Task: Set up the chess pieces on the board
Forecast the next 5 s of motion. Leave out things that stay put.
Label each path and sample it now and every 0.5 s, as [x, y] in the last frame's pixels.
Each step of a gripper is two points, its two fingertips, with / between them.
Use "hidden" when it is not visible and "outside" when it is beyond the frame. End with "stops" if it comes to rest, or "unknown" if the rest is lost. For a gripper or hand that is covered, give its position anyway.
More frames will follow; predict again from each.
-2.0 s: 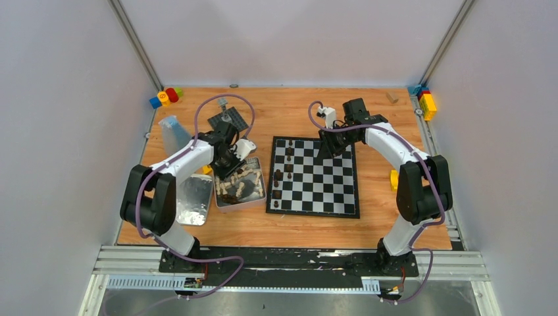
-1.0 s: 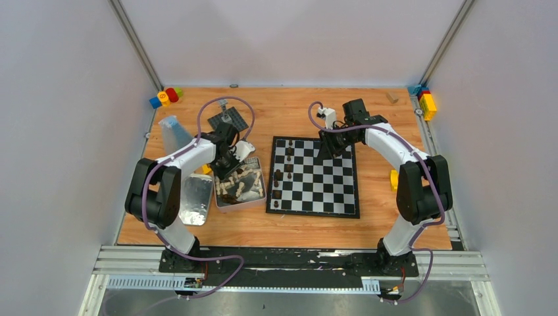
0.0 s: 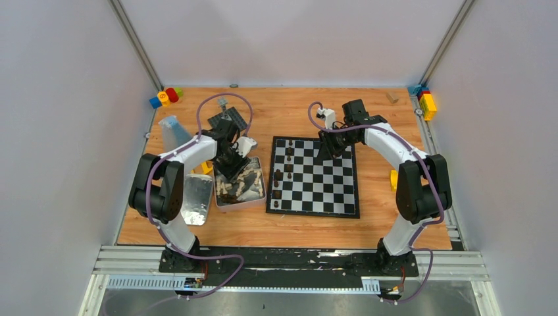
robot's left gripper: [227, 173]/[235, 181] [227, 172]/[234, 178] [225, 174]/[229, 177] [226, 170]/[231, 176] [226, 172]/[231, 177] [229, 174]/[231, 176] [231, 174]/[232, 175] [244, 154]/[245, 156] [250, 154]/[251, 155] stops
robot's right gripper: [317, 160]/[319, 158] [317, 160]/[319, 158] [317, 161]/[319, 160] [317, 162]/[318, 161] [316, 163]/[318, 162] [315, 165]/[317, 164] [310, 157]/[312, 156] [281, 149]/[283, 145] [267, 154]/[268, 151] [262, 154]/[263, 153] [261, 155]/[261, 155]

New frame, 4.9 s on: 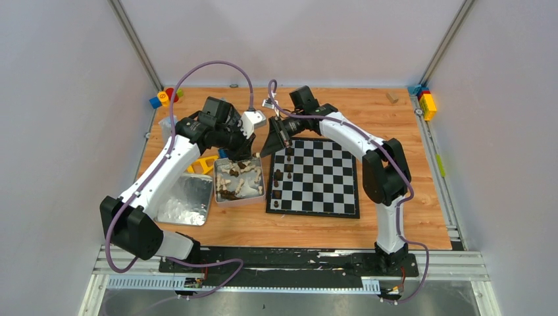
light wooden chess pawn: [257, 155] [258, 155] [275, 148] [339, 127] [348, 129] [357, 132] stops
robot's left gripper: [251, 156]/[252, 158] [250, 155]/[251, 157] [250, 156]/[251, 157] [282, 168]/[282, 169] [287, 180]/[286, 182] stops
robot's right gripper: [261, 155]/[261, 155] [261, 155]/[261, 155] [276, 149]/[277, 149] [337, 128]/[338, 128] [358, 133]/[359, 134] stops

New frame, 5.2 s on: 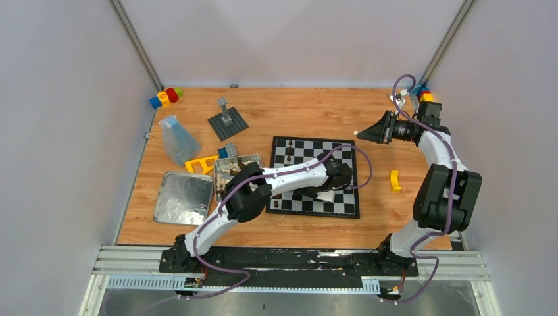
light wooden chess pawn: [357, 133] [357, 133] [357, 135] [330, 136] hidden hidden hidden hidden hidden hidden hidden
robot's left gripper: [286, 183]/[285, 185] [288, 182]/[287, 186] [289, 179]/[287, 187] [276, 159]/[277, 169] [206, 142]/[217, 148] [200, 146]/[214, 153] [211, 152]/[221, 159] [234, 172]/[237, 180] [234, 169]/[235, 177] [234, 169]/[235, 173] [231, 175]/[231, 175]
robot's right gripper: [357, 135]/[358, 135] [357, 135]/[358, 135] [357, 135]/[357, 135] [334, 137]/[335, 137] [279, 152]/[280, 151] [248, 179]/[249, 176] [250, 177]/[255, 169] [280, 145]/[285, 139] [282, 152]/[287, 147] stops

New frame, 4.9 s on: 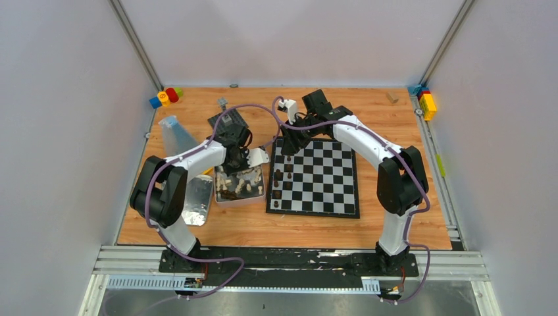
robot's right gripper: [282, 153]/[286, 149] [281, 154]/[286, 149] [281, 154]/[285, 149] [281, 155]/[285, 151] [275, 153]/[278, 150] [274, 154]/[278, 151] [275, 155]/[278, 151] [273, 155]/[277, 152] [261, 158]/[264, 156] [245, 163]/[248, 162] [240, 165]/[243, 164]

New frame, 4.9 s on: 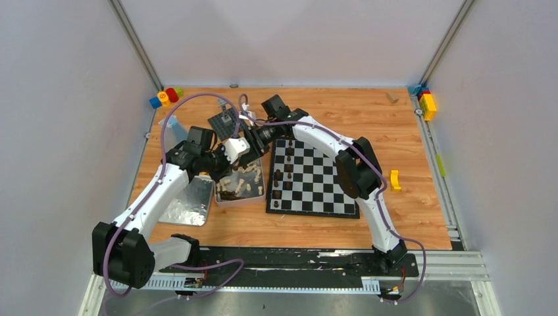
robot's left gripper: [231, 172]/[231, 173] [231, 174]/[231, 174] [231, 174]/[231, 175] [226, 179]/[227, 179] [223, 171]/[231, 181] [229, 159]/[239, 173] [241, 160]/[246, 168] [238, 162]/[242, 167] [227, 162]/[233, 171] [226, 166]/[232, 175] [226, 166]/[232, 175]
robot's right gripper: [241, 165]/[244, 163] [238, 167]/[241, 166] [238, 169]/[239, 169] [240, 165]/[241, 164] [242, 162]/[243, 162] [240, 165]/[241, 165] [240, 163]/[241, 163] [240, 161]/[241, 161] [244, 167]/[245, 167] [255, 165]/[256, 165] [258, 164]/[259, 164]

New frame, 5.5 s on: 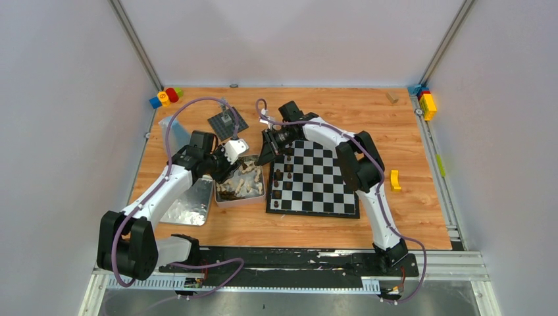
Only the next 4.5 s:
dark brown chess piece: [255, 163] [257, 163] [258, 162] [262, 160] [267, 149] hidden hidden hidden hidden hidden
robot's right gripper: [260, 164]/[261, 164] [261, 164]/[262, 164] [263, 163]/[264, 163] [265, 160]/[266, 160] [269, 149]/[271, 148] [284, 135]/[286, 133] [286, 142]/[287, 140] stops

